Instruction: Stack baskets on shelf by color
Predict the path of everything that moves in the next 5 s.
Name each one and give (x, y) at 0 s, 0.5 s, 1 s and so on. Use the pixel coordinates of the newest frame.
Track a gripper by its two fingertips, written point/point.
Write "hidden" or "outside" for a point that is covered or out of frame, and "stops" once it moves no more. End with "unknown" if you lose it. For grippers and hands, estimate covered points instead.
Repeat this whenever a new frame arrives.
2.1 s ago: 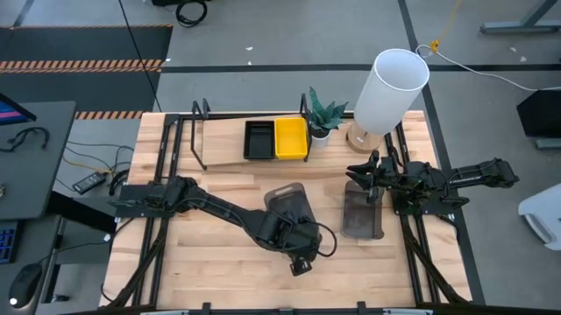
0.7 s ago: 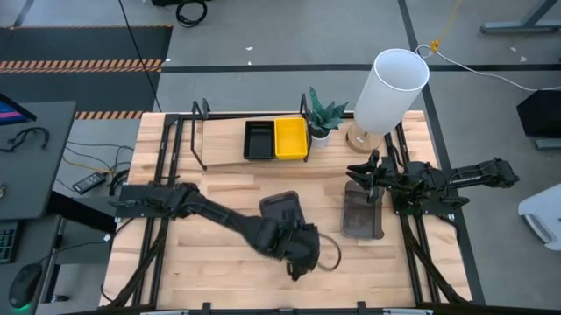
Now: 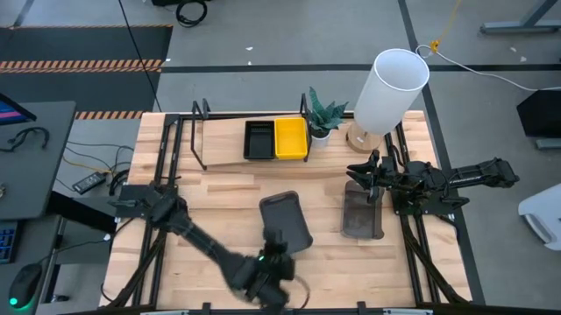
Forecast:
translucent gray basket: (363, 210) (363, 210) (363, 210) (363, 210) (363, 210) (363, 210) (360, 211) (356, 212) (350, 213) (326, 216) (304, 213)
robot's left gripper: (288, 241)/(288, 245) (271, 227)/(271, 227) (273, 221)/(273, 221) (250, 215)/(250, 215) (238, 179)/(238, 179) (244, 198)/(245, 201) (240, 195)/(240, 196) (240, 195)/(240, 196) (242, 200)/(242, 201) (240, 201)/(240, 202) (224, 206)/(224, 208)
robot's right gripper: (348, 172)/(348, 167) (348, 172)/(348, 167) (344, 183)/(344, 178) (344, 186)/(345, 181) (354, 185)/(356, 176) (357, 192)/(358, 184) (354, 192)/(354, 189) (357, 192)/(357, 192) (345, 186)/(345, 186) (322, 186)/(322, 186) (293, 188)/(293, 188)

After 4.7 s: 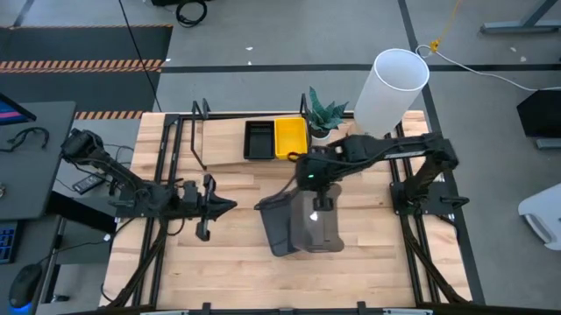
translucent gray basket: (286, 223) (286, 223) (288, 227) (292, 232) (295, 235) (295, 235) (290, 229) (277, 211) (268, 197) stops
translucent gray basket: (286, 224) (286, 224) (288, 227) (292, 233) (295, 236) (295, 236) (290, 230) (277, 211) (268, 198) stops
translucent gray basket: (316, 217) (296, 211) (293, 220) (295, 228) (296, 233) (295, 234) (290, 228) (277, 210) (268, 196) stops
robot's left gripper: (237, 203)/(237, 204) (221, 209)/(221, 210) (221, 208)/(221, 208) (222, 208)/(222, 209) (223, 208)/(222, 210) (227, 203)/(226, 205) (227, 201)/(227, 203) (227, 203)/(227, 204) (233, 222)/(233, 223) (258, 218)/(258, 219) (282, 213)/(285, 223)
robot's right gripper: (308, 188)/(308, 188) (286, 185)/(286, 185) (281, 197)/(281, 197) (278, 211)/(277, 207) (277, 212)/(275, 207) (288, 237)/(285, 230) (285, 231)/(283, 224) (255, 192)/(255, 185) (283, 199)/(282, 191) (308, 209)/(308, 201) (330, 197)/(330, 190)

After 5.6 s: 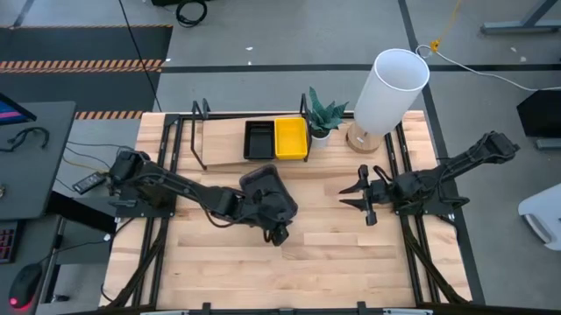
translucent gray basket: (268, 197) (268, 197) (268, 196) (260, 191) (252, 186) (235, 164) (217, 136) stops
translucent gray basket: (268, 198) (268, 198) (268, 196) (260, 192) (252, 187) (235, 165) (217, 137) stops
translucent gray basket: (268, 196) (268, 196) (268, 195) (260, 190) (252, 186) (235, 163) (217, 136) stops
robot's left gripper: (287, 211)/(292, 222) (282, 212)/(288, 223) (275, 218)/(278, 224) (273, 221)/(274, 222) (263, 230)/(263, 231) (227, 182)/(227, 183) (215, 166)/(215, 167) (219, 160)/(219, 161) (217, 147)/(219, 160) (228, 145)/(232, 155) (236, 162)/(235, 166)

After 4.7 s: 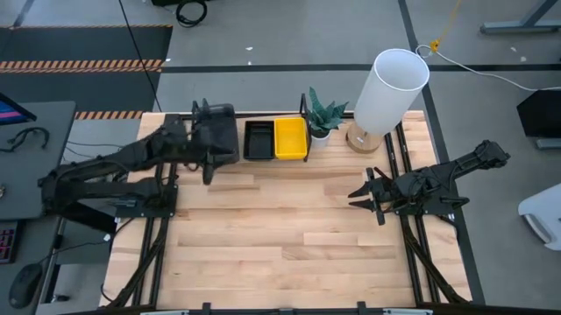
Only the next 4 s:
robot's left gripper: (234, 150)/(236, 157) (234, 168)/(234, 170) (231, 175)/(231, 175) (222, 173)/(222, 173) stops

